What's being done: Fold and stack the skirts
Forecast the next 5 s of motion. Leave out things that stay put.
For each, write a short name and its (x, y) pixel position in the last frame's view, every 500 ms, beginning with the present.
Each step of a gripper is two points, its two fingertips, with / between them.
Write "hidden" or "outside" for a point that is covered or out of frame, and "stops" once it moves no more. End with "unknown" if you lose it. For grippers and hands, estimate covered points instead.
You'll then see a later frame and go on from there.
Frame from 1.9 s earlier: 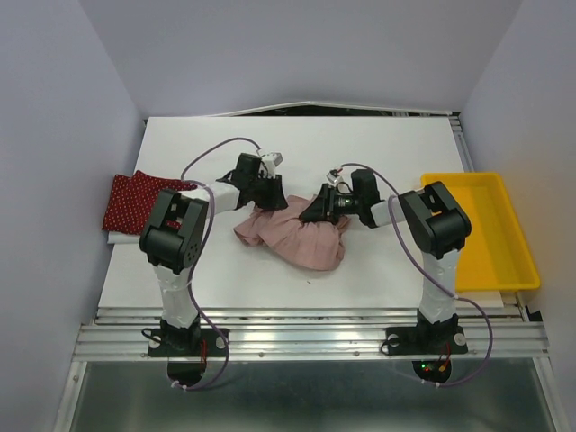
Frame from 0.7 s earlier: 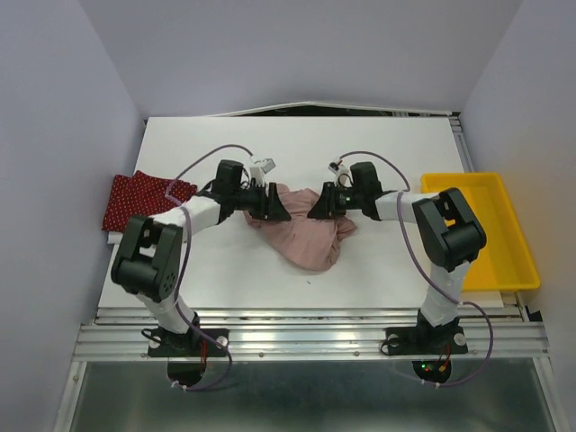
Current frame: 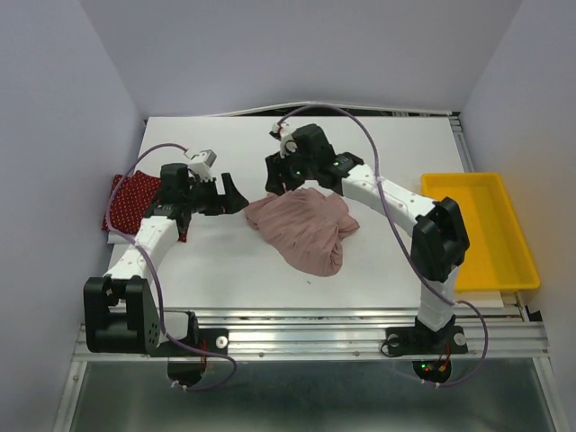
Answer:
pink skirt: (304, 229) (304, 232) (307, 232) (311, 232) (315, 231) (296, 226) (285, 224) (283, 224) (281, 217) (281, 213) (276, 210)
robot's left gripper: (225, 203)/(247, 202) (216, 211)/(239, 206) (232, 228)/(251, 224) (259, 225)/(273, 222) (281, 225)/(291, 222) (270, 222)/(270, 222) (253, 220)/(253, 220) (253, 221)/(253, 221) (252, 221)/(252, 221) stops
robot's right gripper: (268, 187)/(281, 179) (264, 211)/(279, 204) (272, 214)/(272, 214) (267, 206)/(267, 206) (264, 206)/(264, 206) (294, 165)/(310, 166) (324, 210)/(341, 220) (299, 220)/(314, 227) (295, 208)/(314, 216) (301, 204)/(324, 207) (294, 211)/(294, 211)

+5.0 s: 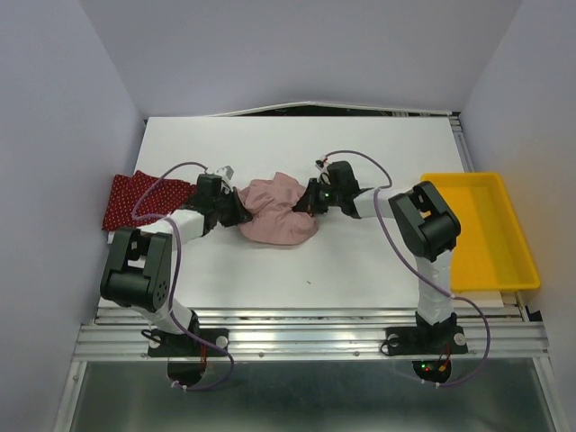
pink skirt: (276, 210) (263, 204) (249, 188) (213, 181) (162, 180) (157, 189) (153, 197) (148, 206) (150, 214) stops
robot's left gripper: (251, 217)/(251, 217) (236, 198)/(236, 198) (221, 186)/(221, 186) (180, 154)/(180, 154) (125, 168)/(125, 168) (115, 209)/(115, 209) (101, 212)/(116, 213) (61, 172)/(97, 177) (106, 204)/(129, 211) (148, 213)/(156, 215) (135, 194)/(161, 198)
robot's right gripper: (294, 211)/(294, 211) (279, 203)/(279, 203) (265, 188)/(265, 188) (228, 162)/(228, 162) (179, 186)/(179, 186) (175, 211)/(176, 211) (178, 209)/(197, 197) (222, 168)/(244, 158) (250, 184)/(270, 175) (271, 181)/(290, 175) (299, 186)/(318, 175)

